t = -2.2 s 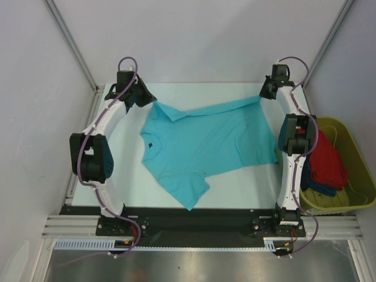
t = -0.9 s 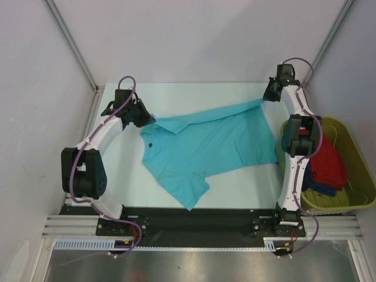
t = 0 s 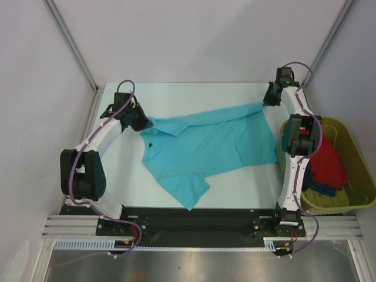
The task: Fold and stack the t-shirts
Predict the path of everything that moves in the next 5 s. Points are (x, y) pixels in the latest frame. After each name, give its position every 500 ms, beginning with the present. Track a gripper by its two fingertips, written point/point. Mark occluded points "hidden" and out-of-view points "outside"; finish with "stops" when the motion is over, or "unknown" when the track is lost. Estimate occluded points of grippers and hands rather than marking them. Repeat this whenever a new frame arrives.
robot's left gripper: (152, 125)/(152, 125) (152, 135)/(152, 135) (129, 139)/(142, 130) (138, 160)/(146, 154) (146, 159)/(147, 158) (137, 159)/(137, 159) (119, 157)/(128, 149) (135, 120)/(142, 112) (141, 119)/(144, 112) (140, 121)/(143, 115) (140, 121)/(143, 115)
robot's right gripper: (265, 105)/(265, 105) (265, 107)/(265, 107) (261, 108)/(271, 112) (237, 113)/(249, 114) (236, 121)/(249, 122) (234, 122)/(247, 123) (229, 114)/(242, 117) (243, 99)/(254, 104) (244, 99)/(256, 104) (247, 101)/(257, 105) (248, 102)/(258, 105)

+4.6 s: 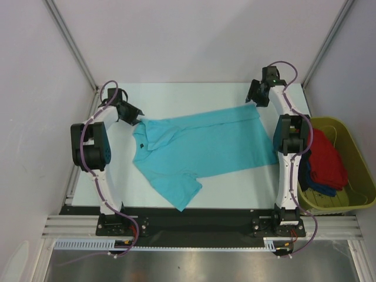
robot's left gripper: (141, 121)/(143, 115) (140, 121)/(143, 116) (142, 119)/(142, 119) (142, 120)/(142, 120) (140, 123)/(140, 123) (138, 121)/(138, 121) (125, 120)/(131, 113) (139, 140)/(149, 135) (145, 144)/(153, 139) (151, 147)/(155, 144) (155, 135)/(155, 135)
robot's right gripper: (247, 102)/(257, 105) (250, 102)/(259, 105) (251, 103)/(259, 106) (252, 104)/(255, 105) (257, 104)/(257, 104) (257, 104)/(257, 104) (256, 100)/(265, 102) (247, 89)/(259, 93) (186, 131)/(193, 133) (183, 130)/(188, 133) (181, 140)/(182, 140)

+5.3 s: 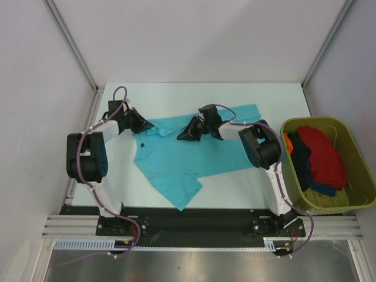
robot's left gripper: (153, 126)/(153, 126) (152, 121)/(152, 121) (151, 120)/(151, 120) (151, 120)/(151, 120) (151, 125)/(151, 125) (150, 137)/(150, 137) (151, 150)/(151, 150) (137, 144)/(147, 136) (132, 120)/(144, 117) (142, 125)/(145, 124) (132, 125)/(132, 125)
robot's right gripper: (177, 138)/(178, 138) (172, 136)/(173, 137) (171, 134)/(173, 136) (169, 135)/(170, 136) (172, 136)/(172, 136) (178, 143)/(178, 143) (184, 144)/(184, 144) (195, 143)/(198, 145) (218, 128)/(222, 130) (220, 129)/(225, 131) (224, 129)/(229, 131)

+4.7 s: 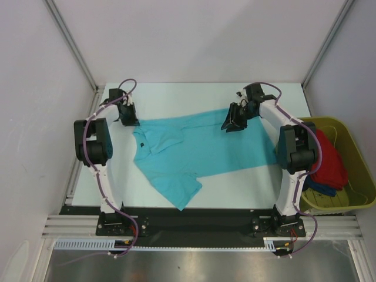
turquoise t-shirt: (201, 148) (193, 146) (186, 143) stops
robot's left gripper: (138, 125)/(138, 125) (127, 120)/(127, 120) (109, 122)/(124, 115) (129, 148)/(139, 141) (139, 148)/(143, 144) (138, 150)/(142, 145) (139, 147)/(140, 145) (138, 143)/(138, 143) (136, 137)/(136, 137) stops
robot's right gripper: (222, 129)/(227, 131) (226, 127)/(231, 129) (235, 128)/(241, 130) (236, 120)/(242, 123) (234, 119)/(240, 121) (235, 122)/(240, 125) (236, 122)/(241, 125) (238, 118)/(243, 121) (243, 109)/(247, 113) (243, 111)/(247, 114) (244, 109)/(244, 109)

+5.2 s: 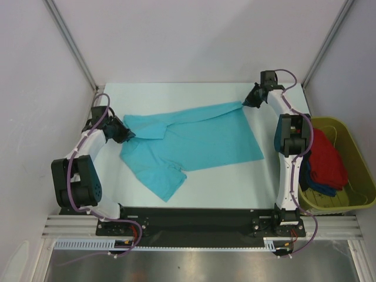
robot's left gripper: (134, 135)/(134, 135) (132, 134)/(132, 134) (132, 134)/(132, 134) (128, 144)/(136, 136) (119, 130)/(127, 123) (119, 117)/(124, 113) (125, 120)/(126, 119) (118, 120)/(127, 113) (114, 131)/(123, 124) (130, 152)/(138, 144) (131, 153)/(139, 145)
robot's right gripper: (244, 104)/(244, 104) (244, 106)/(244, 106) (245, 104)/(245, 104) (246, 106)/(249, 108) (249, 103)/(254, 105) (231, 106)/(236, 108) (228, 108)/(233, 110) (188, 120)/(190, 121) (168, 134)/(169, 135) (162, 140)/(163, 141) (159, 137)/(161, 138)

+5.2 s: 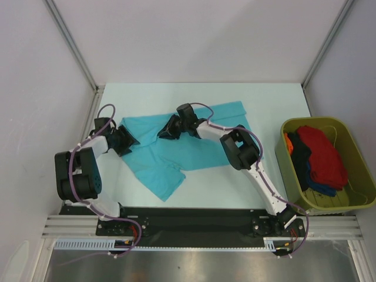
robot's left gripper: (131, 151)/(139, 143) (133, 148)/(139, 142) (135, 144)/(136, 143) (134, 144)/(135, 143) (135, 148)/(136, 148) (130, 154)/(138, 146) (117, 127)/(129, 119) (118, 123)/(129, 119) (121, 123)/(121, 123) (107, 119)/(116, 113) (118, 147)/(127, 140)
robot's right gripper: (158, 136)/(160, 137) (159, 137)/(159, 137) (159, 137)/(159, 137) (162, 135)/(162, 135) (168, 141)/(168, 141) (173, 140)/(176, 141) (198, 127)/(202, 128) (214, 128)/(219, 129) (218, 121)/(222, 123) (225, 126)/(231, 128) (229, 133)/(243, 132)

